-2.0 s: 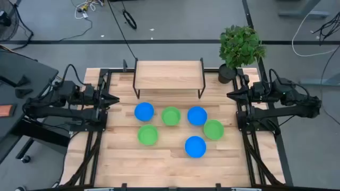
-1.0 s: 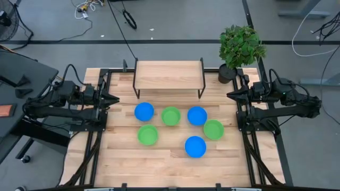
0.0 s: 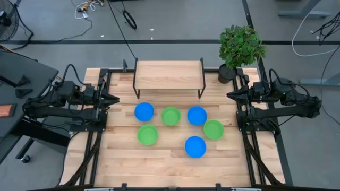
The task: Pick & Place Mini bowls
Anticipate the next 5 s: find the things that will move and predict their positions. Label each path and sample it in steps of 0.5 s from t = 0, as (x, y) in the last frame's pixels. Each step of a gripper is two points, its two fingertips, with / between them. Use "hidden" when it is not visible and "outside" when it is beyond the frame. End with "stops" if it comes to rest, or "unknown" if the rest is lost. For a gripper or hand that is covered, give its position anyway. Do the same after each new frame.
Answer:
robot's right gripper: (227, 96)/(227, 94) (227, 96)/(227, 94) (227, 96)/(227, 94) (227, 96)/(227, 94) (227, 96)/(227, 94) (227, 95)/(227, 93) (239, 85)/(239, 83) (263, 71)/(262, 69) (292, 55)/(291, 54) (318, 40)/(318, 40) (336, 22)/(336, 22)

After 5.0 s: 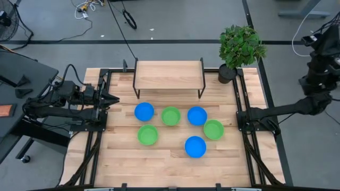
robot's right gripper: (336, 22)/(336, 22) (309, 25)/(309, 25) (278, 43)/(278, 43) (270, 44)/(269, 44) (253, 54)/(252, 53) (237, 69)/(237, 69) (227, 79)/(227, 79) (222, 83)/(222, 82) (214, 85)/(214, 85) (210, 88)/(210, 87) (213, 97)/(213, 97)

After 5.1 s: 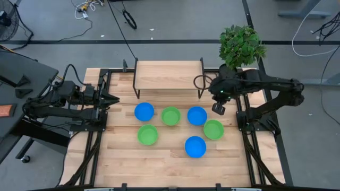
robot's right gripper: (213, 98)/(214, 98) (211, 104)/(211, 104) (208, 108)/(208, 108) (203, 111)/(205, 109) (204, 114)/(208, 111) (203, 112)/(207, 110) (201, 111)/(205, 109) stops

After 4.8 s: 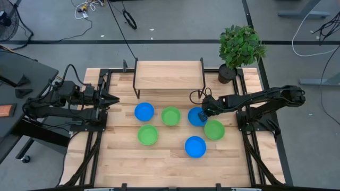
blue mini bowl: (198, 117) (197, 117) (193, 116) (185, 107) (181, 88) (183, 71) (185, 71) (186, 71) stops
robot's right gripper: (203, 111)/(203, 110) (202, 110)/(202, 110) (199, 109)/(199, 109) (191, 102)/(191, 102) (190, 82)/(190, 82) (193, 65)/(193, 65) (193, 65)/(193, 65) (196, 68)/(196, 68) stops

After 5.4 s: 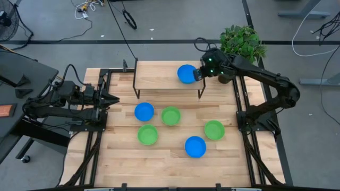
robot's right gripper: (198, 71)/(199, 71) (200, 81)/(201, 80) (204, 94)/(205, 93) (207, 103)/(207, 101) (211, 114)/(211, 113) (217, 121)/(217, 120) (221, 123)/(220, 122) (223, 123)/(223, 122) (220, 124)/(219, 123) (212, 132)/(212, 131) (207, 144)/(206, 143)

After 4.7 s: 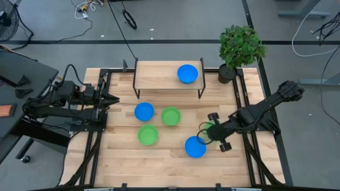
robot's right gripper: (209, 137)/(208, 136) (207, 147)/(206, 145) (206, 154)/(203, 151) (205, 156)/(201, 154) (205, 159)/(201, 156) (204, 159)/(200, 156) (203, 154)/(199, 151) stops

